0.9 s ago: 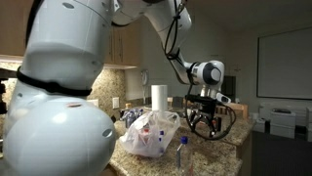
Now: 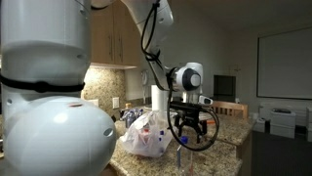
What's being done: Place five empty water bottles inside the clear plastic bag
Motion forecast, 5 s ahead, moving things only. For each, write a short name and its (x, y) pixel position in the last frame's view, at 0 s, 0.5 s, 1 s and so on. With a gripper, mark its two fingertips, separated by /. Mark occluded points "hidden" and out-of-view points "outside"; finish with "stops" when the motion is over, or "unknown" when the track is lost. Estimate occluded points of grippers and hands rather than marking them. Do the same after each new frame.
clear water bottle with blue cap: (184, 158) (184, 158) (185, 158) (180, 132) (175, 106) (165, 113) (154, 123) (149, 130) (146, 135) stops
gripper: (198, 143)/(181, 137) (191, 146)/(179, 141) (188, 145)/(182, 142) (193, 124)/(187, 121) (188, 93)/(184, 89) (175, 106)/(173, 102) (162, 116)/(161, 113) (157, 125)/(157, 121) (162, 118)/(161, 110) (173, 106)/(168, 99) (182, 110)/(170, 107)

